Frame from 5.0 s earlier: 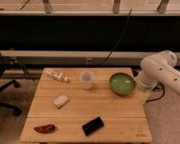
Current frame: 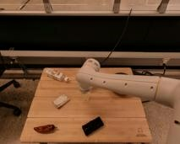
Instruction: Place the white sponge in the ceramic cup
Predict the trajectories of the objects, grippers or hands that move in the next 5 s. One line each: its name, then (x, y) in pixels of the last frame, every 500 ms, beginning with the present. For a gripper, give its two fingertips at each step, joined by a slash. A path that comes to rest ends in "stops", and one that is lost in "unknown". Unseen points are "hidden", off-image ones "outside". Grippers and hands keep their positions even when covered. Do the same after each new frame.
robot's right gripper: (84, 102)/(77, 84) (80, 102)/(75, 84) (73, 103)/(68, 85) (70, 104)/(65, 87) (69, 104)/(64, 88) (69, 105)/(63, 89) (69, 105)/(63, 90) (70, 105)/(63, 90) (67, 106)/(59, 92) (64, 106)/(56, 95) (62, 103)/(59, 99)

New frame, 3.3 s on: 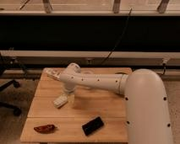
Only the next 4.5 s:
white sponge: (61, 101) (61, 101) (61, 101) (61, 101) (61, 99) (62, 96) (70, 87) (76, 83) (81, 78) (84, 75)
robot's right gripper: (70, 105)/(63, 90) (69, 106)/(62, 91) (65, 107)/(56, 94) (62, 105)/(57, 98) (60, 101)/(60, 100) (61, 97)/(61, 96) (69, 89)/(69, 88) (75, 83)/(75, 82) (81, 80)/(80, 78) (88, 81)/(83, 70)

